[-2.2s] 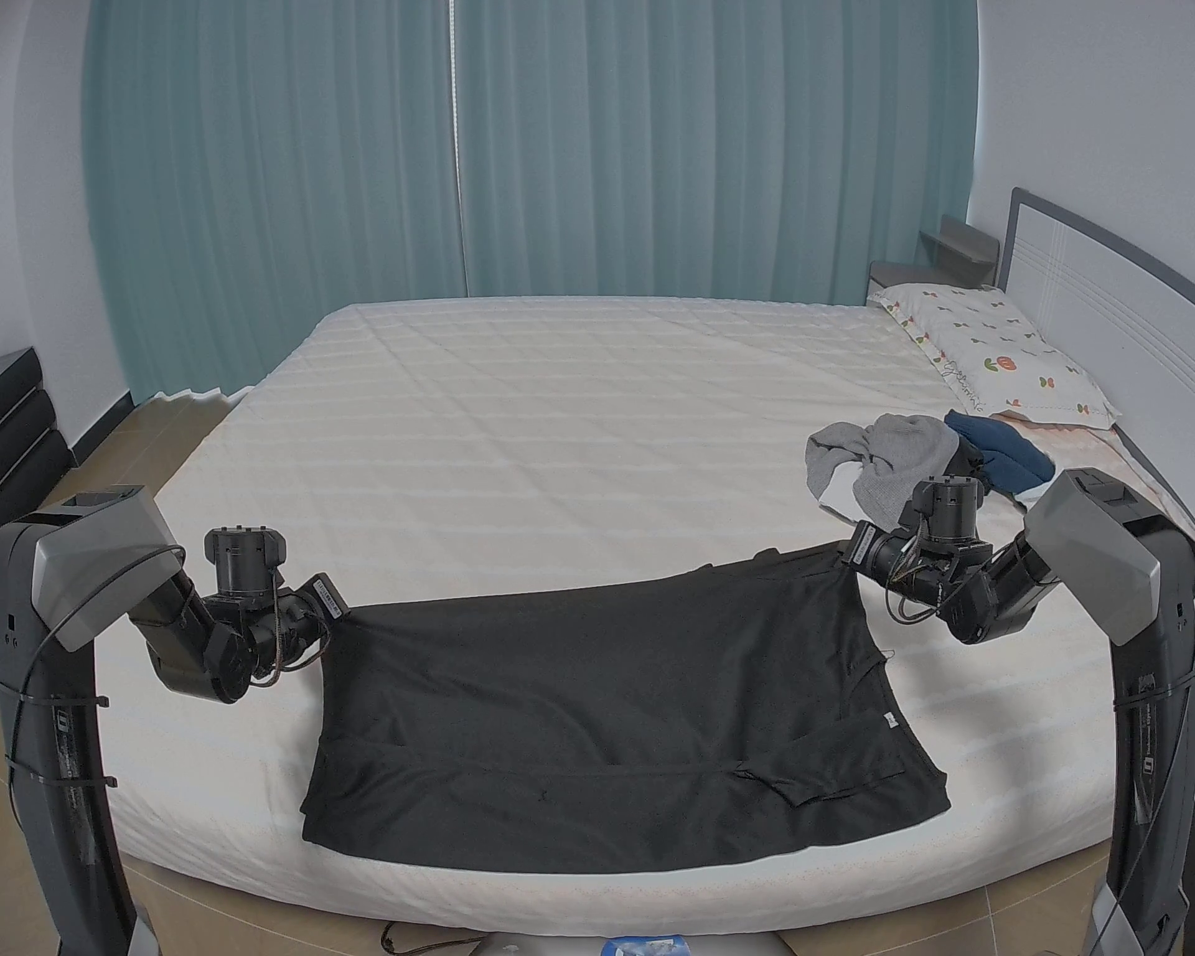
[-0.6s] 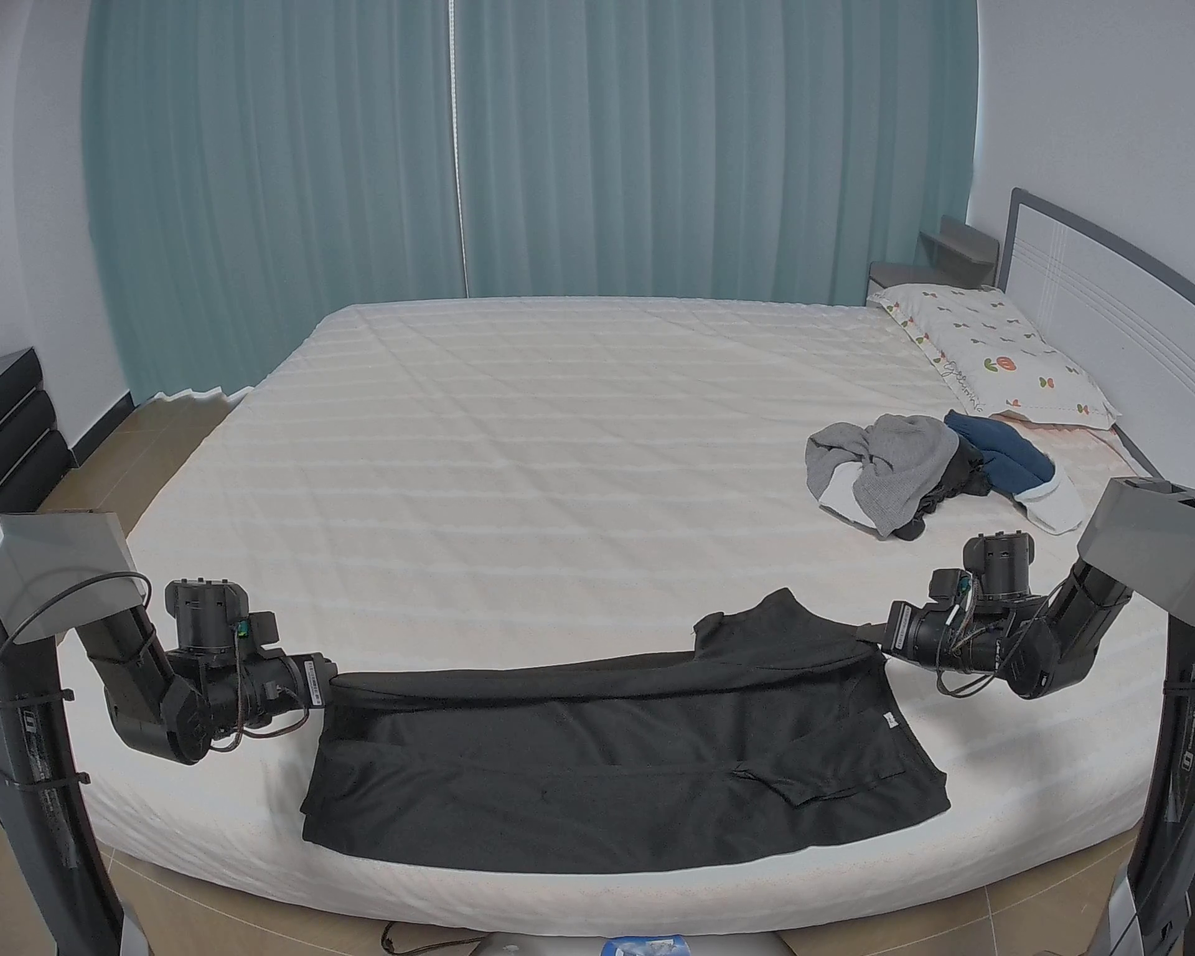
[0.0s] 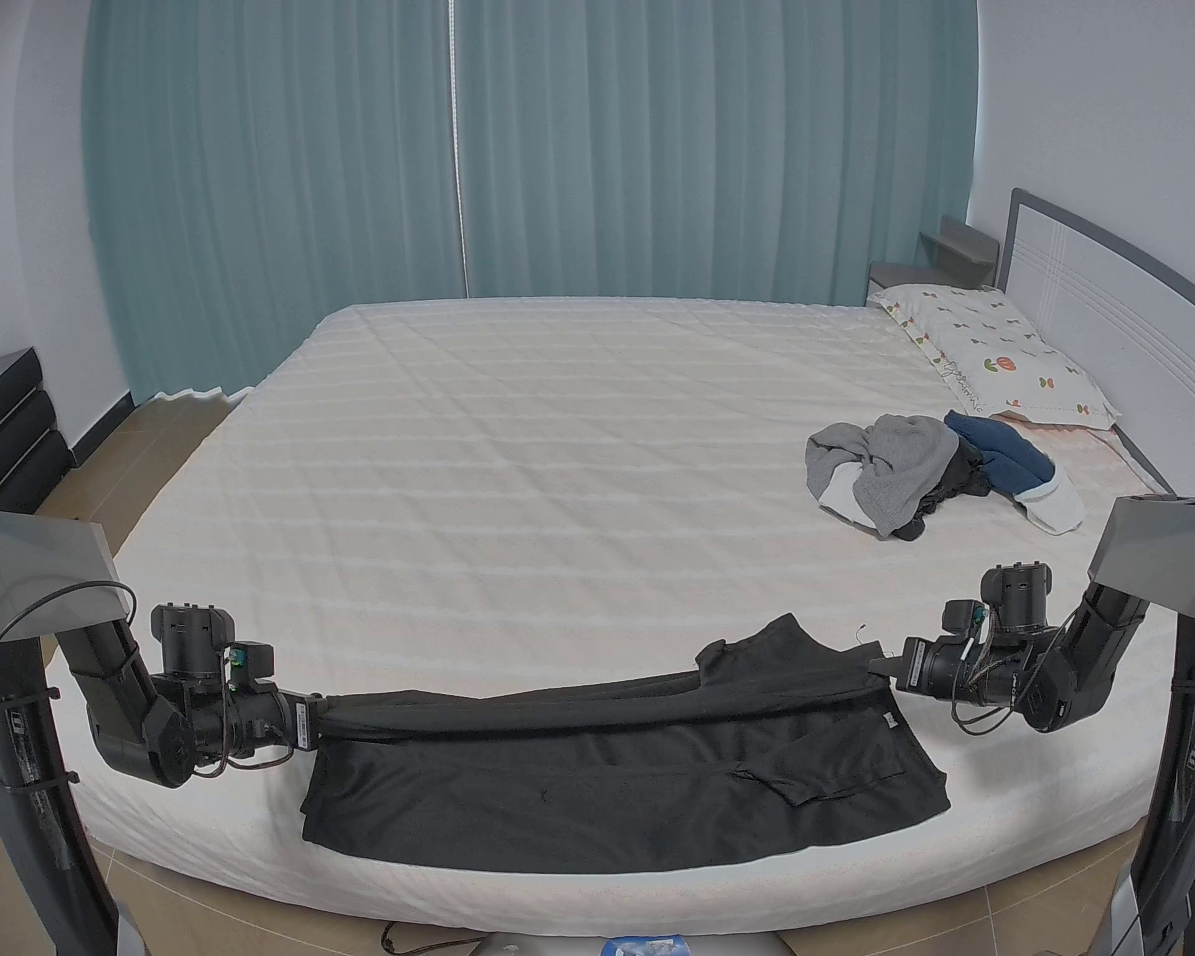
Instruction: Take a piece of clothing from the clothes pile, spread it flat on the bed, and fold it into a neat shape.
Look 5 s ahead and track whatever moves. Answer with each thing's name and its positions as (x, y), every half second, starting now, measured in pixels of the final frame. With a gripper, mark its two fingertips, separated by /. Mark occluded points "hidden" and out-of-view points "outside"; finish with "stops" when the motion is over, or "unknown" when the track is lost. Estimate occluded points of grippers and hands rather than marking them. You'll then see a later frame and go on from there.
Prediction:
robot's left gripper: (318, 702)/(322, 703) (312, 739)/(316, 741) (312, 749)/(317, 751) (310, 752)/(319, 755) (276, 728)/(346, 752) (284, 690)/(347, 676) (320, 718)/(383, 698) (341, 717)/(358, 712) (319, 699)/(322, 698) stops
robot's right gripper: (876, 657)/(878, 657) (881, 689)/(884, 689) (894, 693)/(897, 694) (891, 718)/(894, 718) (871, 696)/(923, 704) (879, 655)/(929, 691) (858, 649)/(908, 693) (861, 650)/(910, 694) (863, 633)/(911, 678) (847, 629)/(895, 673) (859, 644)/(871, 655)

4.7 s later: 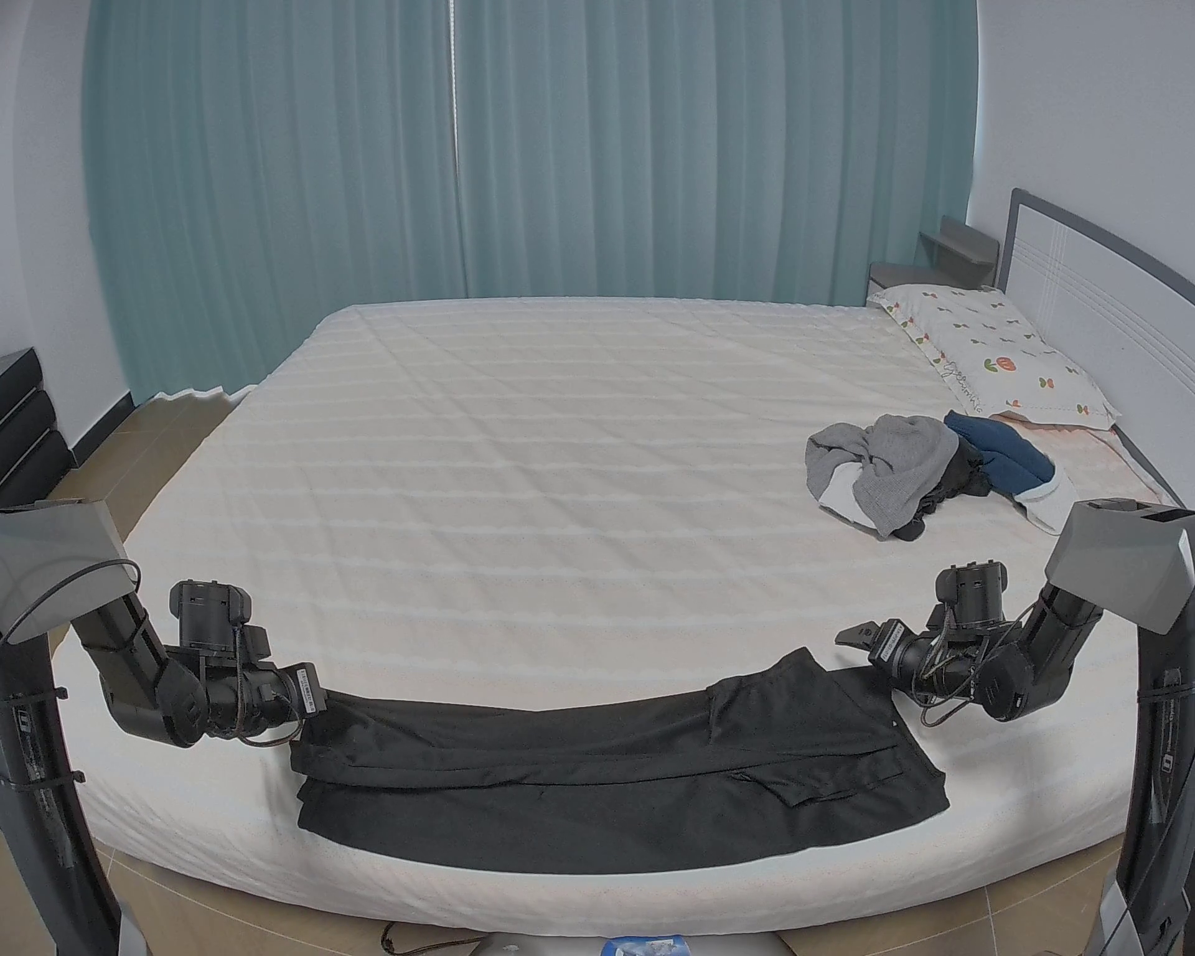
robot's left gripper: (318, 695)/(322, 695) (315, 694)/(318, 693) (311, 683)/(314, 682) (293, 694)/(342, 679) (280, 684)/(342, 658) (268, 739)/(331, 697) (280, 774)/(342, 728) (296, 771)/(337, 740) (306, 736)/(310, 733) (303, 704)/(306, 700) (301, 689)/(304, 685)
robot's right gripper: (842, 631)/(890, 673) (866, 633)/(869, 636) (873, 616)/(876, 619) (855, 598)/(889, 631) (877, 622)/(919, 674) (908, 657)/(947, 717) (916, 661)/(954, 723) (918, 666)/(956, 728) (905, 675)/(945, 735) (844, 663)/(887, 726) (818, 675)/(864, 734)

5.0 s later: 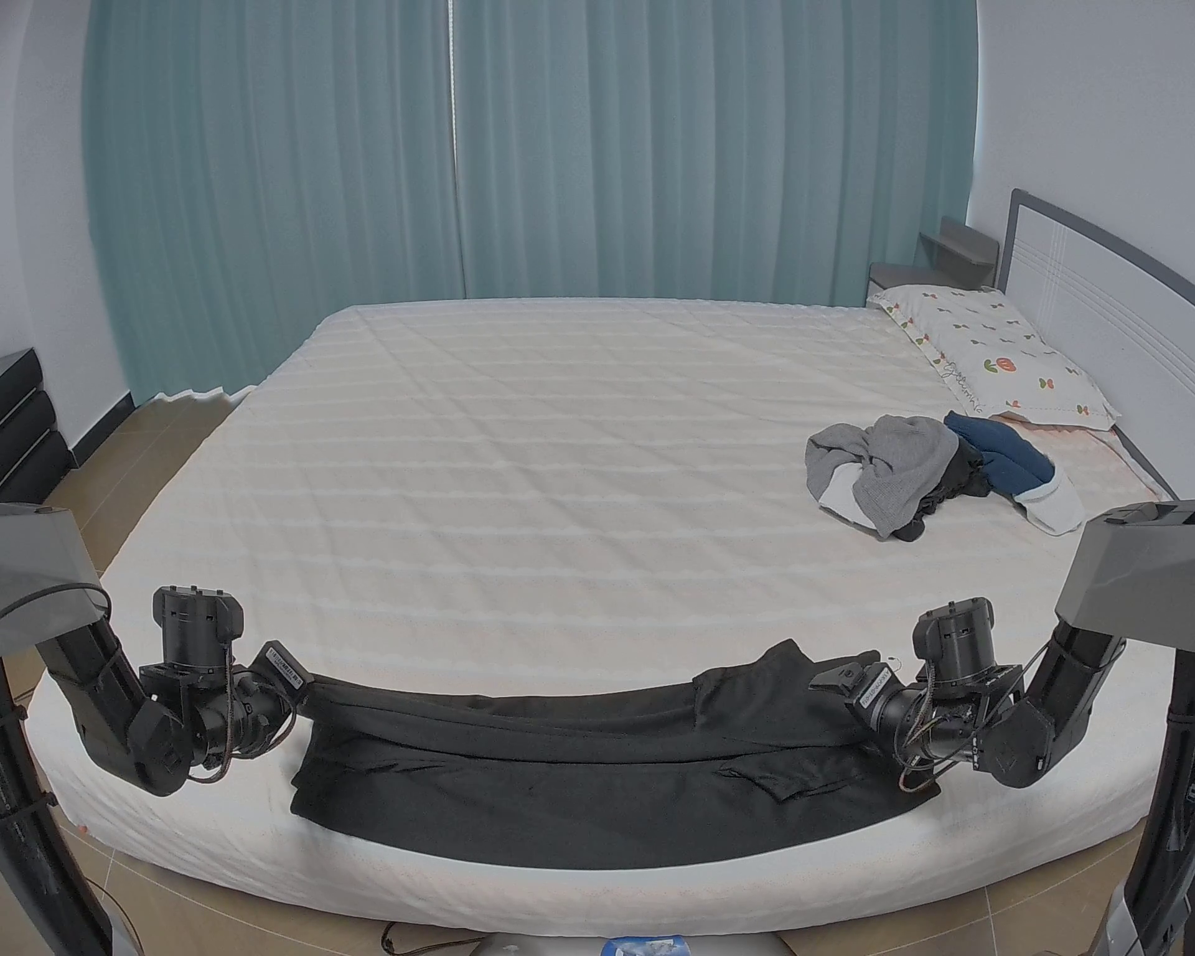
black shirt: (618, 766) (618, 766) (613, 759) (606, 733) (614, 752) stops
robot's left gripper: (301, 689)/(304, 685) (301, 690)/(304, 686) (301, 671)/(305, 667) (296, 589)/(299, 584) (300, 691)/(304, 688) (304, 748)/(312, 745) (277, 760)/(343, 731) (300, 747)/(346, 700) stops
robot's right gripper: (818, 675)/(864, 734) (837, 702)/(849, 717) (844, 679)/(847, 682) (850, 574)/(853, 577) (854, 664)/(857, 667) (849, 696)/(853, 699) (845, 671)/(894, 721) (823, 720)/(866, 780) (803, 719)/(847, 778) (824, 760)/(827, 763) (832, 774)/(837, 779)

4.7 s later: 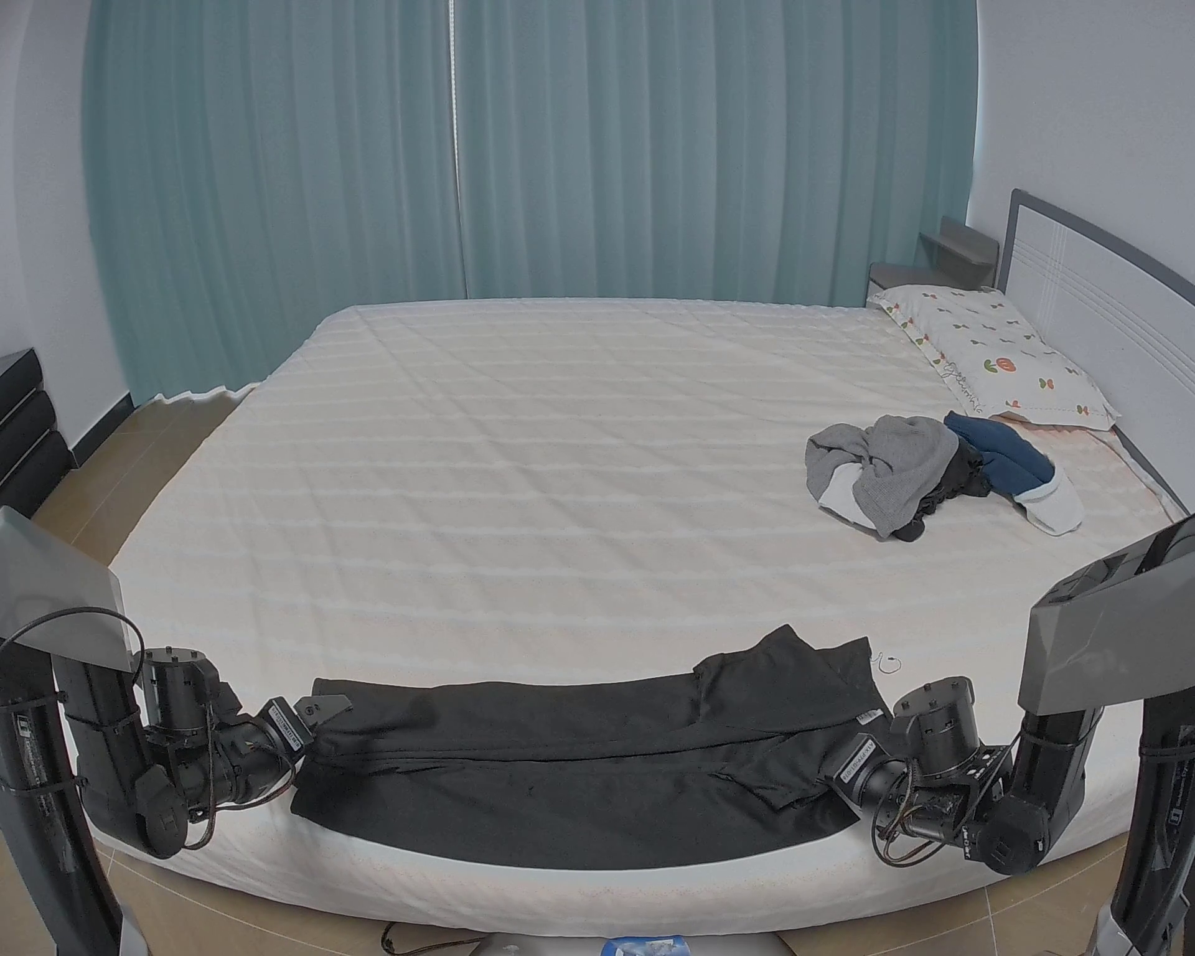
black shirt: (616, 760) (616, 760) (616, 760) (616, 760) (616, 760) (616, 760) (616, 760) (616, 760) (616, 760) (619, 749) (623, 731)
robot's left gripper: (299, 750)/(346, 704) (300, 751)/(346, 704) (293, 757)/(343, 716) (290, 758)/(343, 723) (288, 728)/(343, 697) (281, 719)/(339, 691) (295, 713)/(361, 702) (302, 731)/(371, 726) (313, 740)/(384, 739) (343, 742)/(349, 742) (340, 729)/(345, 729)
robot's right gripper: (825, 766)/(828, 769) (822, 755)/(858, 794) (887, 724)/(934, 777) (901, 713)/(944, 768) (878, 731)/(919, 791) stops

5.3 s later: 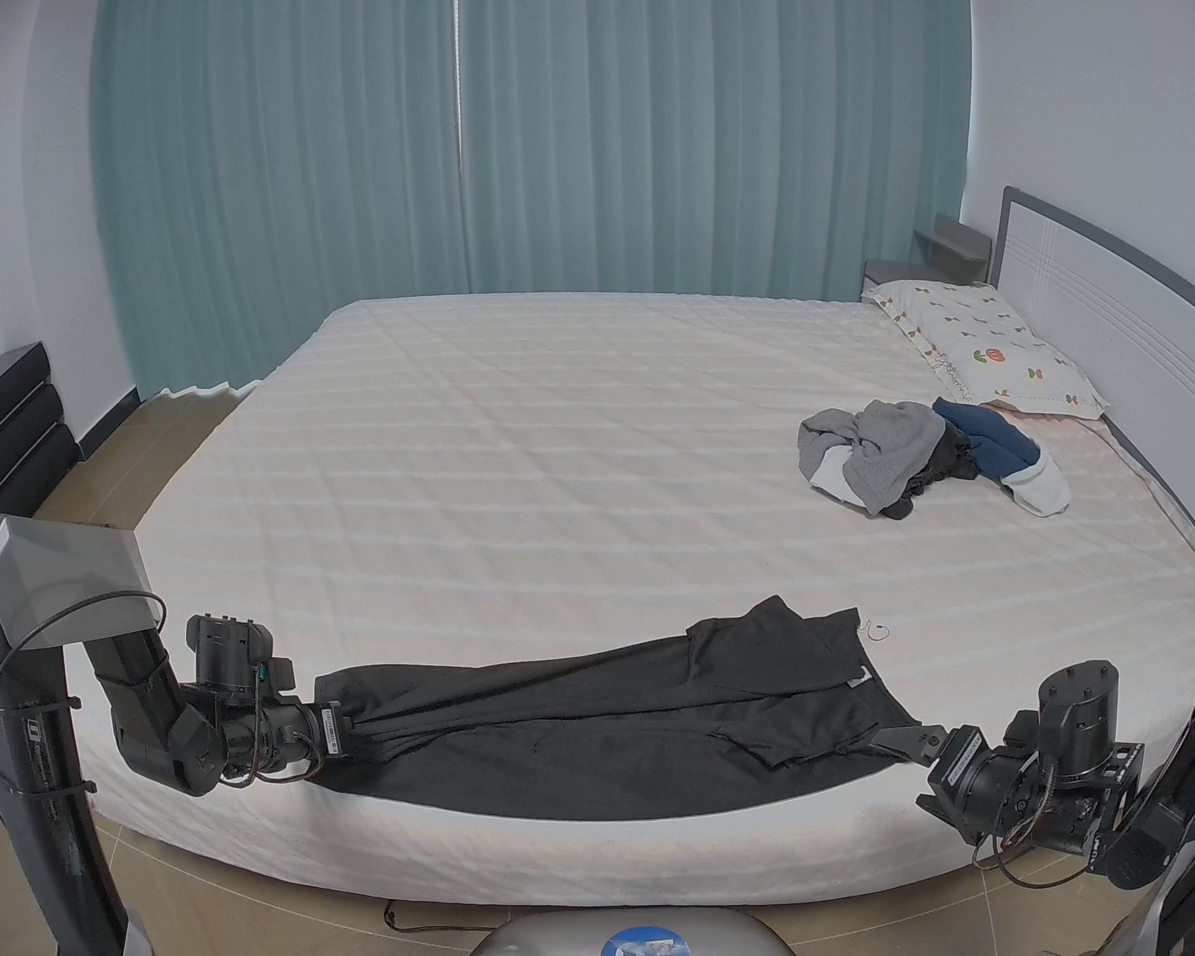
black shirt: (625, 721) (630, 710) (626, 702) (589, 702) (552, 702) (528, 703) (511, 704) (495, 706) (495, 706) (523, 708) (572, 713)
robot's left gripper: (341, 724)/(346, 724) (359, 673)/(364, 670) (377, 657)/(382, 655) (406, 639)/(412, 637) (479, 624)/(486, 622) (540, 618)/(546, 616) (567, 632)/(597, 621) (531, 631)/(616, 585) (431, 651)/(502, 587) (363, 684)/(408, 610) (352, 710)/(389, 636)
robot's right gripper: (882, 729)/(922, 790) (882, 728)/(921, 788) (883, 727)/(922, 787) (884, 726)/(923, 787) (884, 727)/(923, 788) (882, 732)/(922, 792) (881, 733)/(921, 793) (880, 734)/(921, 794) (863, 732)/(911, 782) (786, 687)/(848, 719) (744, 694)/(807, 711)

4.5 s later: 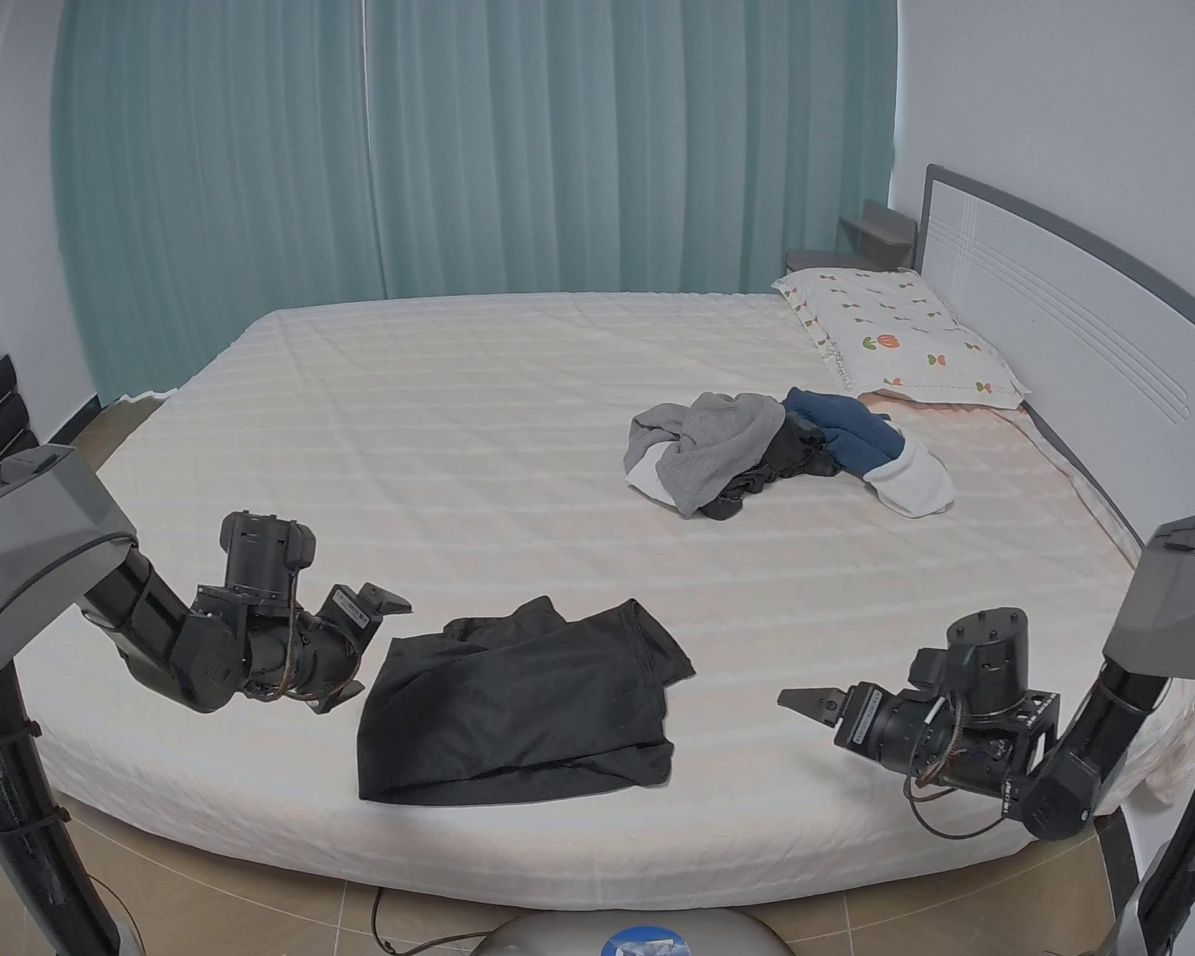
black shirt: (523, 708) (572, 713) (620, 719) (651, 723) (656, 724) (659, 740) (661, 754) stops
robot's left gripper: (363, 684)/(408, 610) (352, 710)/(389, 636) (352, 720)/(390, 647) (353, 722)/(392, 650) (353, 722)/(392, 649) (352, 720)/(390, 648) (353, 724)/(393, 652) (388, 725)/(436, 658) (455, 708)/(520, 657) (494, 701)/(518, 686) (490, 694)/(493, 691)
robot's right gripper: (786, 687)/(848, 719) (744, 694)/(807, 711) (746, 683)/(803, 699) (797, 710)/(800, 711) (828, 736)/(831, 736) (794, 682)/(851, 695) (747, 643)/(807, 661) (775, 650)/(779, 651) (783, 647)/(786, 649) (784, 642)/(787, 644) (789, 635)/(792, 637)

